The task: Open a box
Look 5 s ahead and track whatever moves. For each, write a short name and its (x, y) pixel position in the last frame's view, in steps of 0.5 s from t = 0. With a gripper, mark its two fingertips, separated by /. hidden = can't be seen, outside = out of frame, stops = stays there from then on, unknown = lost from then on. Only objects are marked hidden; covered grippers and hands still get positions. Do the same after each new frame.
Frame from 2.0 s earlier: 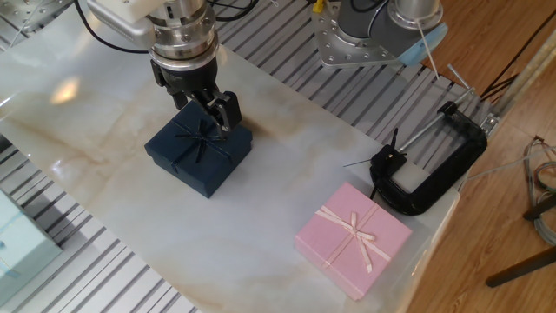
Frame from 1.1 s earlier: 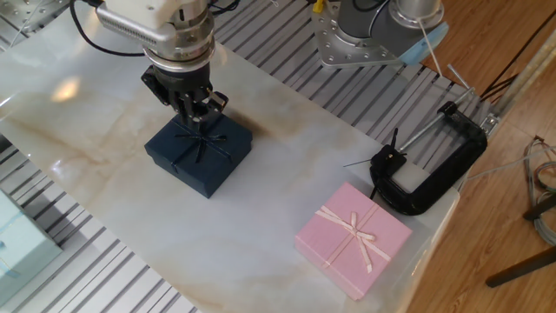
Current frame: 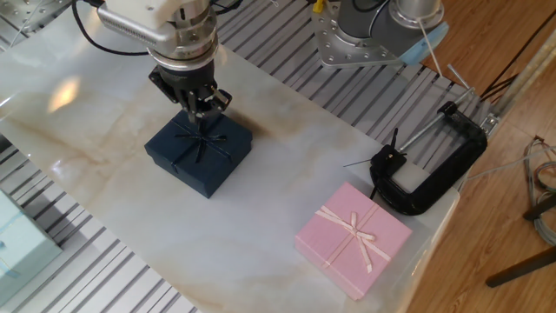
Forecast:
gripper: (196, 117)/(195, 117) (195, 119)/(194, 118) (192, 130)/(180, 124) (194, 137)/(174, 126) (192, 137)/(170, 127) (184, 132)/(166, 126) (183, 121)/(161, 117) (183, 115)/(156, 115) (187, 119)/(160, 124) (196, 126)/(170, 132) (204, 135)/(179, 142)

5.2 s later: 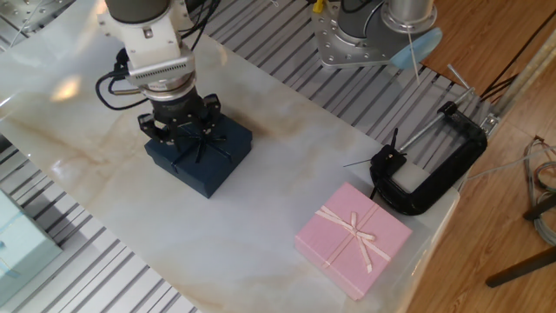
dark blue gift box: (199, 147) (199, 147) (199, 147) (199, 147) (199, 147) (199, 147) (199, 148) (199, 148) (203, 143) (206, 138) (205, 136)
gripper: (205, 139)/(180, 147) (209, 142)/(185, 151) (212, 140)/(188, 150) (212, 134)/(190, 144) (207, 133)/(188, 141) (206, 134)/(189, 141) (206, 137)/(195, 142) (204, 142)/(203, 142) (204, 139)/(204, 139) (208, 125)/(207, 125) (208, 122)/(207, 122)

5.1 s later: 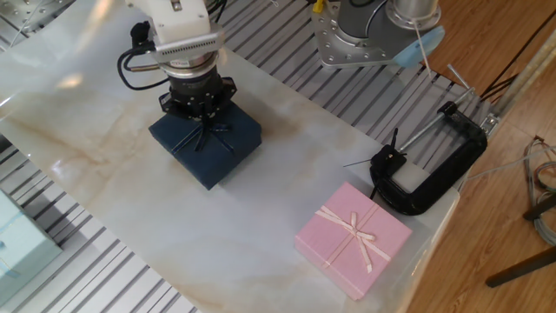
dark blue gift box: (205, 136) (200, 138) (199, 138) (197, 144) (193, 145) (198, 142) (196, 139) (198, 142) stops
gripper: (207, 122)/(207, 122) (199, 127)/(199, 127) (199, 125)/(199, 125) (199, 138)/(198, 138) (197, 143)/(196, 143) (197, 129)/(197, 129) (197, 129)/(197, 130) (196, 130)/(195, 131) (192, 132)/(191, 132) (195, 133)/(194, 133) (202, 136)/(201, 136)

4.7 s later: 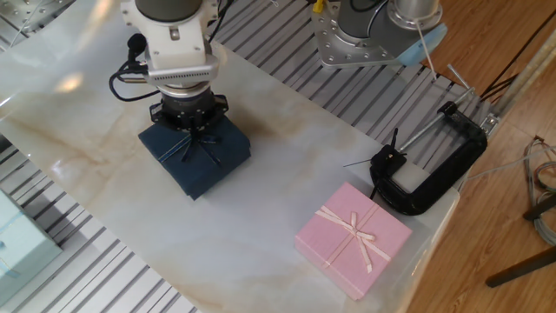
dark blue gift box: (195, 143) (201, 145) (203, 145) (197, 136) (202, 143) (205, 149) (203, 146) (205, 148) (202, 149) (202, 146) (197, 147)
gripper: (195, 134)/(195, 134) (200, 135)/(199, 135) (206, 140)/(205, 140) (201, 133)/(200, 133) (203, 136)/(203, 136) (202, 138)/(201, 138) (201, 140)/(201, 140) (204, 134)/(203, 134) (201, 141)/(200, 141) (201, 133)/(200, 133) (197, 141)/(197, 141)

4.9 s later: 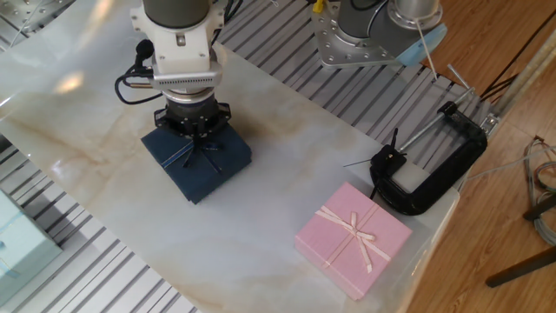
gripper: (198, 140)/(197, 141) (197, 134)/(196, 134) (195, 140)/(195, 140) (191, 136)/(190, 136) (189, 138)/(189, 139) (190, 139)/(189, 139) (201, 136)/(175, 139) (201, 140)/(172, 144) (204, 148)/(183, 151) (222, 153)/(197, 156) (225, 162)/(201, 165)

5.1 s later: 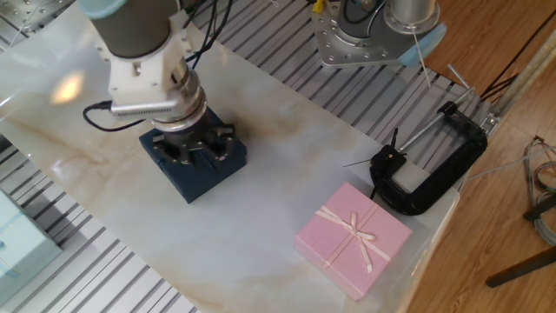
gripper: (221, 163)/(197, 166) (208, 175)/(184, 177) (198, 178)/(174, 176) (197, 182)/(177, 174) (210, 198)/(192, 184) (206, 194)/(188, 180) (207, 191)/(190, 176) (202, 186)/(186, 172) (202, 183)/(186, 167) (204, 193)/(183, 174) (203, 191)/(182, 174)

